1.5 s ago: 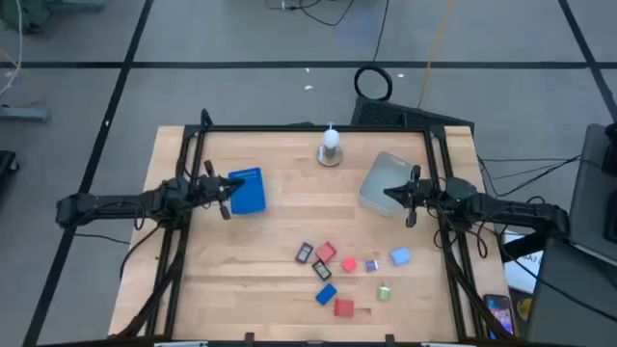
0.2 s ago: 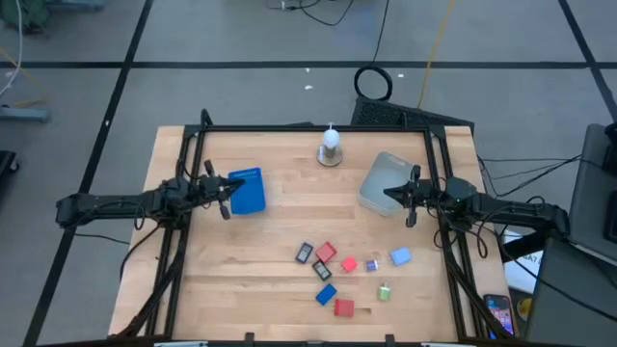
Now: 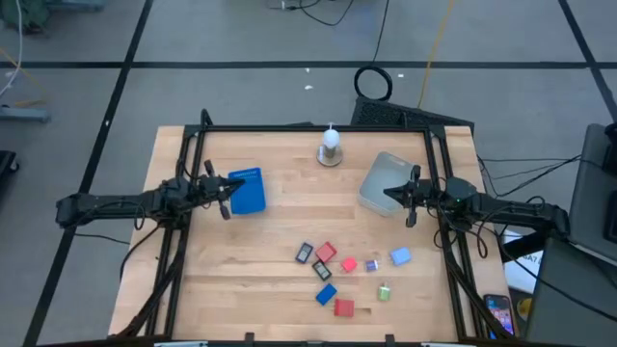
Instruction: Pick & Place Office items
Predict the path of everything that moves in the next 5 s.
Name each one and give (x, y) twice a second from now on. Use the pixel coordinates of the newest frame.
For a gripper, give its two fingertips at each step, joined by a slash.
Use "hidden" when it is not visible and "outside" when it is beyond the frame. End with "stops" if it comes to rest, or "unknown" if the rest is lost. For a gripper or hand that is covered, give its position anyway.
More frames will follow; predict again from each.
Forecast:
robot's left gripper: (245, 180)/(246, 182) (245, 180)/(246, 182) (245, 180)/(246, 182) (245, 180)/(246, 182) (246, 182)/(247, 183) (248, 187)/(248, 188) (248, 194)/(249, 195) (249, 195)/(249, 197) stops
robot's right gripper: (383, 194)/(383, 194) (383, 194)/(383, 194) (383, 194)/(383, 194) (383, 194)/(383, 194) (383, 191)/(383, 191) (384, 190)/(384, 190) (383, 191)/(383, 191) (384, 188)/(384, 188) (390, 205)/(390, 202) (398, 247)/(393, 226) (400, 259)/(395, 237)

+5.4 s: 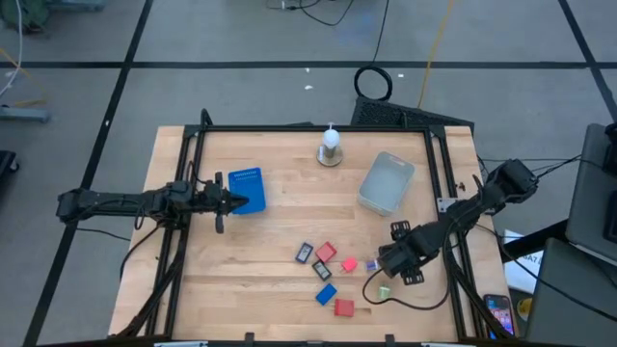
light blue sharpener: hidden hidden hidden hidden (391, 224) (393, 219) (394, 219) (389, 193) (389, 179) hidden hidden
small purple sharpener: (371, 265) (372, 265) (368, 267) (362, 269) stops
robot's right gripper: (403, 264)/(399, 243) (402, 265)/(396, 247) (388, 267)/(384, 255) (380, 250)/(375, 236) (389, 230)/(385, 216) (388, 230)/(385, 216) (388, 230)/(384, 216) (383, 209)/(383, 194) (385, 175)/(391, 163) (387, 180)/(393, 170) (383, 185)/(389, 175)

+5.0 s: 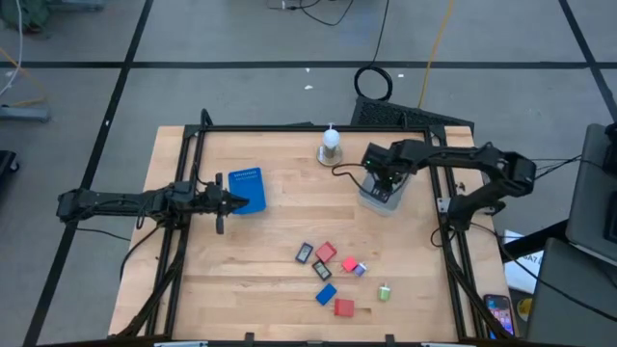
robot's left gripper: (249, 202)/(249, 203) (249, 202)/(249, 203) (249, 202)/(249, 203) (249, 202)/(249, 203) (249, 202)/(249, 203) (249, 202)/(249, 203) (249, 203)/(249, 204) (249, 204)/(249, 205) (252, 193)/(252, 194) (289, 210)/(289, 211) (310, 236)/(301, 255)
robot's right gripper: (383, 185)/(389, 175) (382, 193)/(387, 183) (381, 196)/(387, 187) (378, 194)/(387, 178) (379, 170)/(384, 159) (390, 173)/(390, 172) (388, 180)/(388, 180) (384, 183)/(384, 183) stops

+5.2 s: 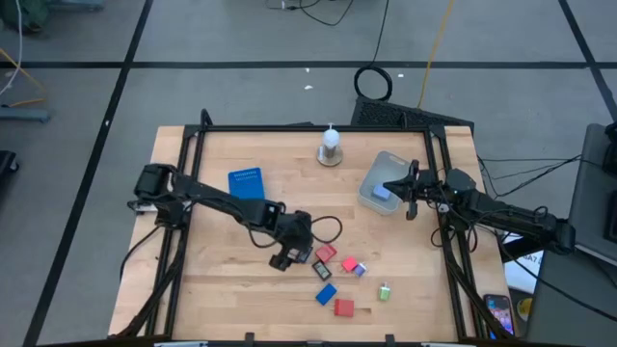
dark blue ink pad: (304, 253) hidden hidden hidden hidden (261, 208) (246, 195) (243, 192) (237, 178) hidden hidden
robot's left gripper: (310, 239)/(299, 262) (313, 246)/(301, 268) (315, 245)/(303, 267) (311, 248)/(308, 254) (307, 238)/(305, 241) (268, 208)/(267, 211) (249, 191)/(249, 194) (249, 191)/(249, 194) (246, 178)/(247, 180) (251, 179)/(252, 181) (249, 185)/(250, 188)

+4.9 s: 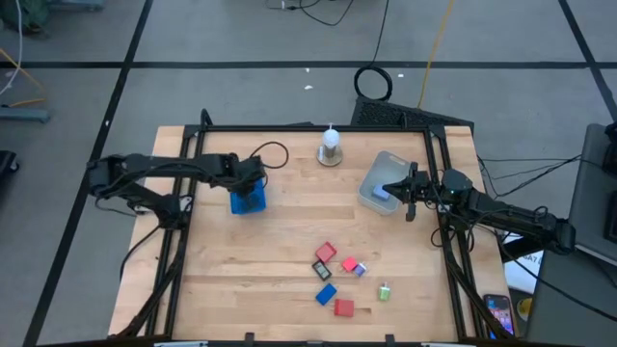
robot's left gripper: (250, 185)/(251, 187) (246, 184)/(247, 186) (246, 184)/(248, 187) (248, 186)/(253, 195) (252, 180)/(258, 196) (257, 169)/(261, 179) (238, 168)/(238, 168) (240, 178)/(240, 178) (244, 183)/(244, 183) (246, 186)/(246, 186) (246, 187)/(246, 188)

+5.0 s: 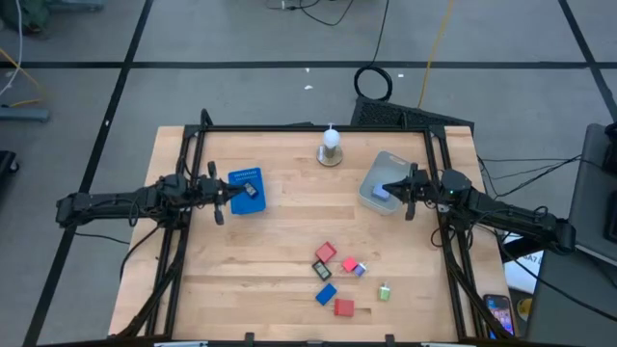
bright pink sharpener: (349, 264) (349, 264) (349, 264) (349, 264) (349, 264) (348, 265) (349, 260) (356, 235) (372, 208) (382, 196) (385, 195)
robot's right gripper: (382, 189)/(382, 189) (374, 189)/(374, 189) (355, 229)/(353, 215) (351, 269)/(343, 253) (351, 273)/(343, 258) (350, 274)/(342, 258) (347, 271)/(343, 262) (343, 253)/(340, 243) (379, 206)/(379, 196) (383, 202)/(383, 192) (387, 198)/(387, 189)

